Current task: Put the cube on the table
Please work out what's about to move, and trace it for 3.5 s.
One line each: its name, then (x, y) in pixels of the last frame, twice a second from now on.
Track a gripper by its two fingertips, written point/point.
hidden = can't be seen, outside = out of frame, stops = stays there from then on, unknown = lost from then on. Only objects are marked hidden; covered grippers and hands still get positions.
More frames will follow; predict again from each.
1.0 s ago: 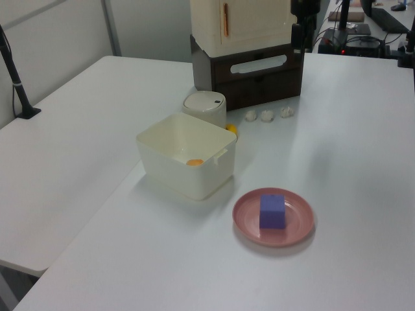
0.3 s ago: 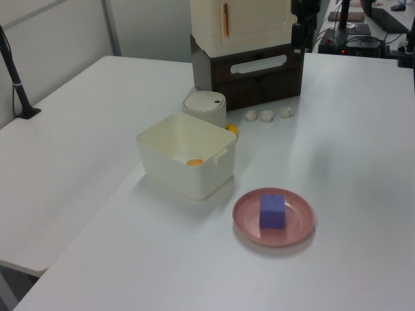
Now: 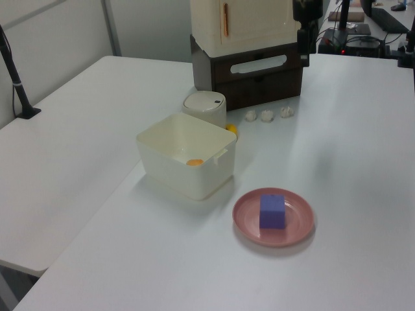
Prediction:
purple cube: (272, 211) (272, 211) (272, 211) (272, 211) (269, 198) (267, 149) (276, 130) (278, 138)
gripper: (312, 53)/(305, 66) (305, 88)/(304, 102) (286, 145)/(285, 165) (278, 195)/(276, 220) (270, 201)/(269, 217) (269, 136)/(268, 148) (280, 122)/(278, 134) (288, 78)/(279, 93)

